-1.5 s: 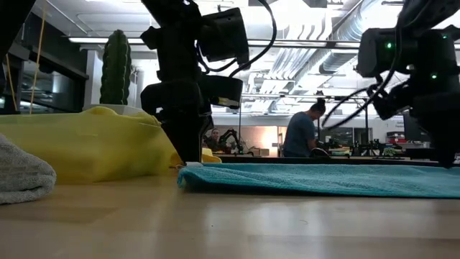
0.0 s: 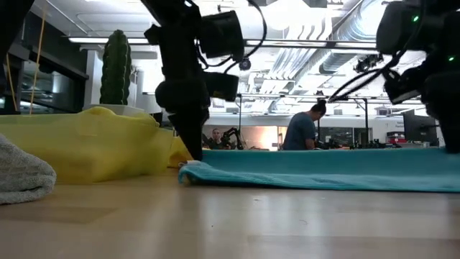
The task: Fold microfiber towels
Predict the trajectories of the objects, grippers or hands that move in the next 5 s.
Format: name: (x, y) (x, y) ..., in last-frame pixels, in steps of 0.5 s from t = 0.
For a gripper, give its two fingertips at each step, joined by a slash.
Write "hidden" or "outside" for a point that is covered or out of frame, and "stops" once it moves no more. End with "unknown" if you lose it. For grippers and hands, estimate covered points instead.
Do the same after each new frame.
teal microfiber towel: (334, 171) (333, 167) (332, 163) (331, 158) (336, 160) (338, 161) (334, 171) (334, 172) (334, 172) (341, 172) (346, 172)
robot's left gripper: (198, 159)/(198, 159) (194, 141)/(194, 141) (208, 121)/(208, 121) (198, 133)/(198, 133) (193, 143)/(193, 143) (186, 152)/(185, 152) (179, 156)/(174, 158) (238, 106)/(232, 102) (271, 88)/(271, 78) (284, 76)/(287, 66) (252, 104)/(251, 100)
robot's right gripper: (458, 153)/(458, 153) (438, 115)/(438, 115) (440, 125)/(440, 125) (448, 130)/(448, 130) outside outside outside outside (454, 156)/(453, 157) outside outside

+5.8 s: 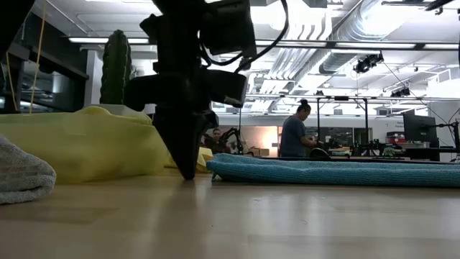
teal microfiber towel: (352, 173) (352, 173) (351, 172) (346, 172) (346, 172) (347, 172) (350, 172) (353, 172) (356, 172) (359, 169) (374, 156)
robot's left gripper: (189, 179)/(189, 179) (195, 179)/(195, 179) (198, 179)/(198, 179) (198, 179)/(198, 179) (199, 179)/(199, 179) (201, 179)/(201, 179) (208, 179)/(208, 179) (207, 179)/(207, 179) (206, 181)/(206, 181) (218, 185)/(218, 185) (239, 181)/(239, 181)
robot's right gripper: outside outside outside outside outside outside outside outside outside outside (395, 91)/(395, 91)

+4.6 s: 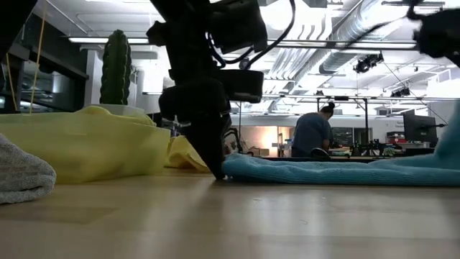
teal microfiber towel: (361, 168) (377, 153) (360, 151) (349, 152) (342, 159) (338, 163) (334, 164) (330, 164) (325, 165) stops
robot's left gripper: (222, 185)/(222, 185) (246, 180)/(246, 180) (260, 175)/(260, 175) (261, 174)/(261, 174) (260, 173)/(260, 173) (240, 169)/(240, 169) (288, 64)/(288, 64) (309, 136)/(309, 136) (289, 142)/(289, 142) (304, 85)/(309, 79) (299, 121)/(312, 105)
robot's right gripper: outside (379, 85)/(379, 85) (315, 89)/(315, 89) (302, 111)/(302, 111) (286, 112)/(292, 120) (307, 95)/(314, 107) (411, 105)/(412, 120) (385, 85)/(386, 101) (392, 92)/(391, 107) (389, 88)/(389, 103) (385, 85)/(386, 101)

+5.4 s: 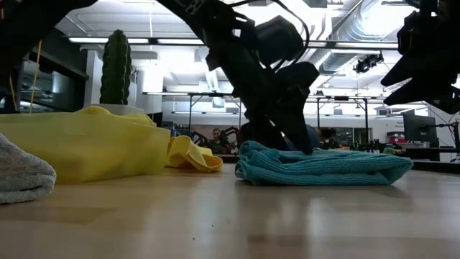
teal microfiber towel: (322, 165) (315, 166) (289, 141) (169, 77) (66, 63) (57, 106) (57, 113) stops
grey waffle-weave towel: (16, 174) (16, 174) (16, 174) (16, 174) (16, 174) (16, 174) (16, 174) (16, 174) (16, 174) (113, 177) (234, 180)
robot's left gripper: (294, 162)/(309, 152) (285, 180)/(297, 171) (256, 172)/(256, 172) (173, 14)/(173, 14) (51, 25)/(51, 25) (63, 114)/(61, 114) (71, 87)/(52, 77) (1, 8)/outside outside outside (254, 208)/(254, 208)
robot's right gripper: (383, 84)/(385, 101) (383, 85)/(386, 102) (383, 87)/(386, 104) (379, 89)/(382, 104) (378, 87)/(382, 103) (378, 86)/(382, 102) (378, 86)/(382, 102) (376, 78)/(380, 97) (379, 79)/(381, 97) (406, 71)/(401, 92) (455, 63)/(440, 89)

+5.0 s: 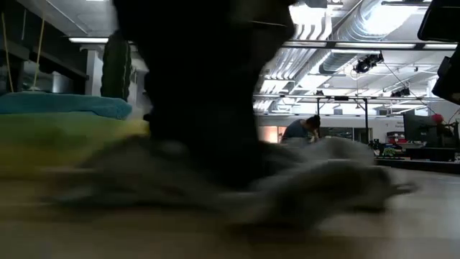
grey waffle-weave towel: (234, 180) (351, 166) (351, 167) (351, 167) (351, 168) (351, 168) (351, 165) (343, 150) (332, 132) (346, 139) (357, 152)
robot's left gripper: (254, 208)/(254, 208) (372, 142)/(372, 142) (352, 78)/(352, 78) (433, 55)/(433, 55) (435, 112)/(435, 112) (438, 170)/(456, 174) (395, 192)/(398, 192) (335, 25)/(335, 25) (308, 1)/(308, 1) (285, 22)/(285, 22) (284, 48)/(284, 48)
robot's right gripper: (455, 63)/(440, 89) (433, 74)/(421, 95) (417, 77)/(409, 96) (389, 79)/(391, 96) (397, 101)/(399, 113) (398, 106)/(400, 117) (405, 101)/(405, 115) (447, 138)/(431, 143) (459, 188)/(438, 185) outside (426, 53)/(426, 53)

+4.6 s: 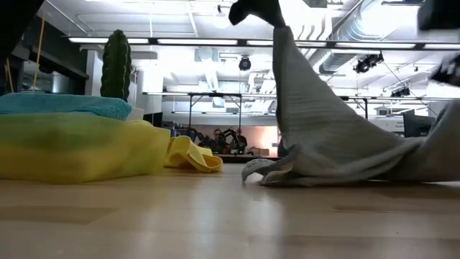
grey waffle-weave towel: (349, 141) (359, 155) (362, 158) (363, 158) (363, 158) (363, 158) (355, 142) (332, 114) (303, 87) (334, 95) (353, 121)
robot's left gripper: (282, 25)/(282, 25) (283, 66)/(283, 66) (271, 120)/(276, 120) (295, 79)/(303, 67) (376, 115)/(402, 110) (351, 173)/(378, 177) (324, 181)/(325, 181) outside outside outside (251, 27)/(251, 27)
robot's right gripper: outside (427, 66)/(427, 66) (428, 95)/(428, 95) (427, 94)/(427, 94) (427, 94)/(427, 94) (427, 94)/(427, 94) (431, 90)/(431, 90) outside outside outside outside

